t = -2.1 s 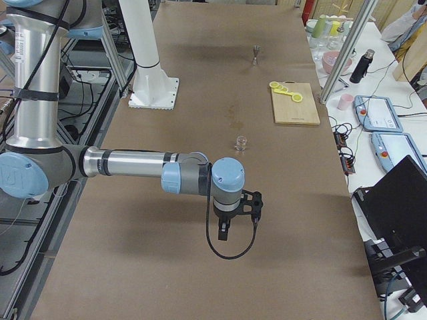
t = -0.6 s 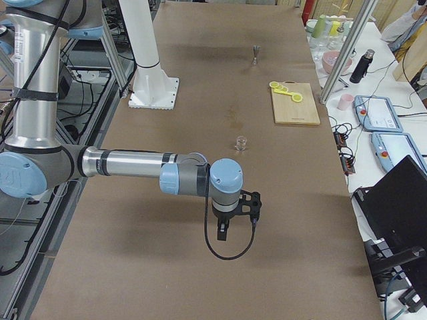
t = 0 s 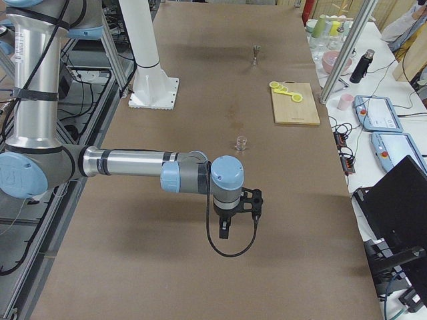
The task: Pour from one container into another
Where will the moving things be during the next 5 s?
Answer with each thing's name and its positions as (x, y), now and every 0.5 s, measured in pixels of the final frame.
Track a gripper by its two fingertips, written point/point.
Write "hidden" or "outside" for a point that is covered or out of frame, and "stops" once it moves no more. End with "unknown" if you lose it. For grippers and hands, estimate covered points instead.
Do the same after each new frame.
robot's left gripper: outside outside outside outside outside outside outside/(247, 1) (245, 13)/(252, 20) (243, 26)/(249, 33) (238, 37)/(243, 43) (236, 44)/(240, 51)
robot's right gripper: (227, 209)/(225, 233) (231, 203)/(230, 227) (232, 194)/(234, 218) (230, 190)/(237, 212) (229, 184)/(243, 203) (228, 181)/(243, 197) (227, 175)/(242, 190) (230, 168)/(245, 183) (231, 157)/(247, 169) (232, 142)/(250, 152) (228, 144)/(245, 151)

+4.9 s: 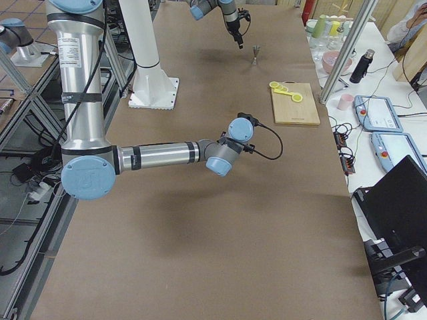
robot's left gripper: (236, 42)/(241, 49) (237, 46)/(240, 54) (243, 52)/(245, 59) (246, 50)/(249, 58) (247, 52)/(250, 59) (248, 53)/(251, 60) (250, 53)/(253, 60) (252, 50)/(255, 57) (253, 52)/(257, 59) stops
robot's right gripper: (228, 142)/(246, 150) (226, 150)/(244, 156) (224, 151)/(241, 156) (230, 149)/(246, 155) (234, 147)/(250, 152) (235, 146)/(251, 151) (235, 144)/(251, 150) stops

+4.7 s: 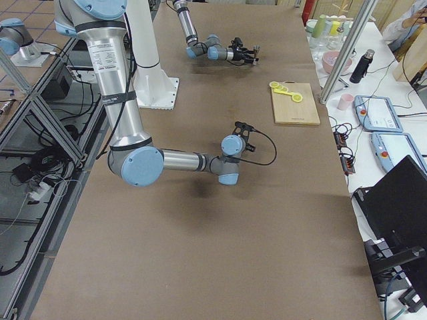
robot's left gripper: (254, 53)/(258, 60) (254, 54)/(258, 61) (254, 55)/(257, 61) (255, 55)/(258, 60) (255, 55)/(258, 59) (256, 55)/(258, 59) (256, 55)/(258, 59) (257, 56)/(258, 59) (260, 53)/(261, 55) (263, 52)/(264, 54) (264, 56)/(264, 58)

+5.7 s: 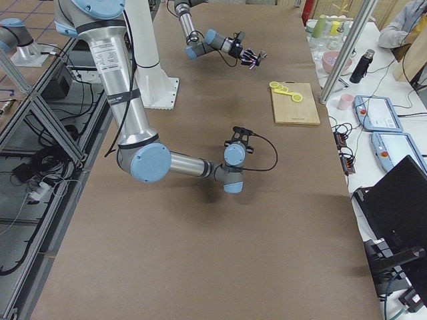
steel jigger: (258, 61) (245, 69) (238, 72) (236, 72) (234, 72) (232, 73) stops
robot's left gripper: (259, 64)/(258, 66) (245, 74)/(243, 76) (239, 78)/(237, 80) (238, 77)/(236, 78) (238, 76)/(235, 78) (236, 77)/(233, 79) (232, 79)/(230, 81) (231, 76)/(228, 78) (233, 75)/(230, 76) stops
robot's right gripper: (236, 144)/(245, 146) (237, 143)/(246, 146) (240, 139)/(248, 141) (243, 128)/(252, 130) (246, 114)/(255, 115) (242, 102)/(252, 102) (239, 91)/(248, 91) (239, 85)/(249, 85) (239, 83)/(248, 82) (237, 80)/(246, 80) (236, 76)/(245, 76)

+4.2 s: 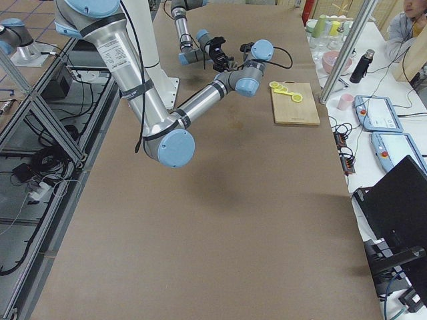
robot's right gripper: (239, 82)/(248, 81) (237, 79)/(246, 79) (234, 75)/(243, 75) (232, 72)/(241, 72) (231, 70)/(240, 70) (229, 70)/(238, 70) (231, 70)/(240, 70) (232, 70)/(241, 70) stops

